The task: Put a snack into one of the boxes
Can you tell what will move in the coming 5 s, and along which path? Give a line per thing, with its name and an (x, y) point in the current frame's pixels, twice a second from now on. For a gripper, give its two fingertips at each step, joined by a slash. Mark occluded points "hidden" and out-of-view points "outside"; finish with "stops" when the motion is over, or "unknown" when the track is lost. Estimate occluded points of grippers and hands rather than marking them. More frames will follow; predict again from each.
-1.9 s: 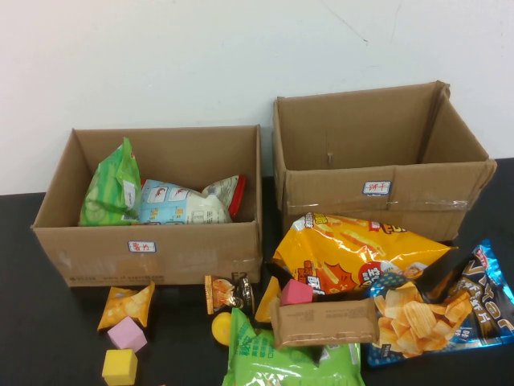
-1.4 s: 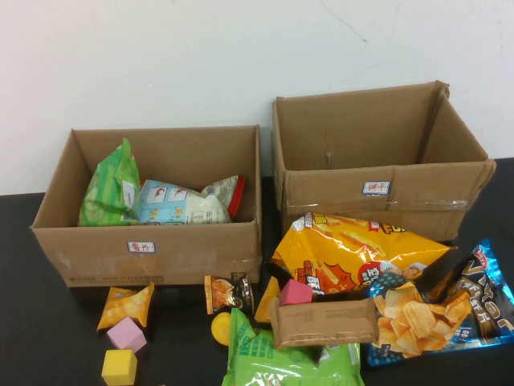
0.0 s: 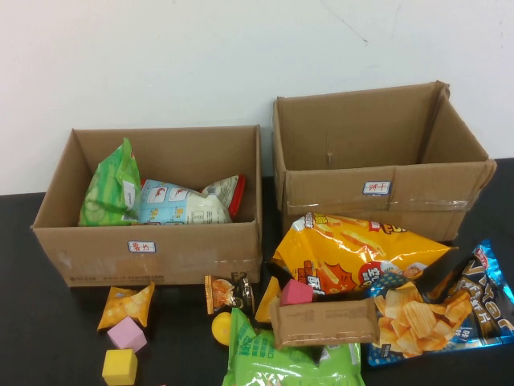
flat brown snack packet: (324, 322) (324, 322) (324, 322) (326, 319) (328, 316) (329, 313) (325, 119) hidden hidden hidden hidden
dark pink foam cube: (296, 296) (296, 296) (296, 296) (298, 293) (300, 290) (302, 287) (312, 322) stops
small yellow-orange snack packet: (284, 306) (284, 306) (284, 306) (282, 303) (281, 299) stops
robot's right gripper: outside outside (393, 329)/(385, 305) (331, 347)/(319, 299) (319, 350)/(311, 304) (320, 337)/(316, 306) (310, 133)/(318, 98) (341, 109)/(368, 68) (386, 102)/(386, 101) (296, 269)/(296, 269) (271, 381)/(270, 333)

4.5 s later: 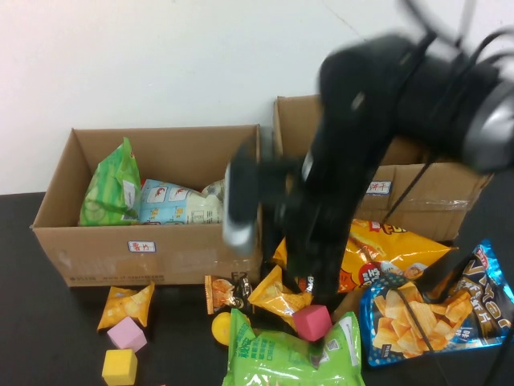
green Lay's chip bag: (292, 362) (293, 362) (295, 364) (224, 236) (163, 166) (171, 186) (176, 185) stops
dark pink foam cube: (312, 322) (312, 322) (312, 322) (314, 339) stops
robot's right gripper: (296, 269)/(296, 269) (271, 381)/(270, 333) outside/(263, 346) (198, 262)/(201, 249) (107, 112)/(114, 99) (146, 160)/(164, 124) (256, 136)/(256, 136) (381, 270)/(381, 269) outside outside outside

